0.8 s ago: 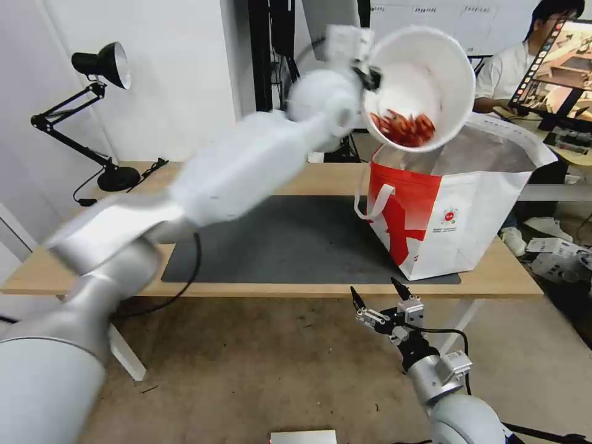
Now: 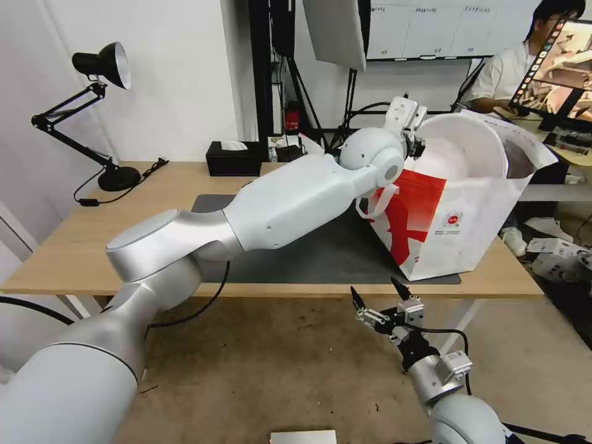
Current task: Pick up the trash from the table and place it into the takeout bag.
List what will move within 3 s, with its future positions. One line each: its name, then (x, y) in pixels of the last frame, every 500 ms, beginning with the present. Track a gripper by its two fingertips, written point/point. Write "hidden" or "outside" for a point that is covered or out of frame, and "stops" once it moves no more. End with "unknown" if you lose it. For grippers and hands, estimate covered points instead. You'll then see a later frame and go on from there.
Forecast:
white paper bowl with red food scraps: (452, 166) (434, 179) (419, 189) stops
robot's left gripper: (414, 137)/(414, 137) (416, 154)/(438, 161) (355, 102)/(401, 110) (226, 129)/(268, 132) (163, 205)/(207, 207) (125, 288)/(173, 282) (130, 299)/(177, 293)

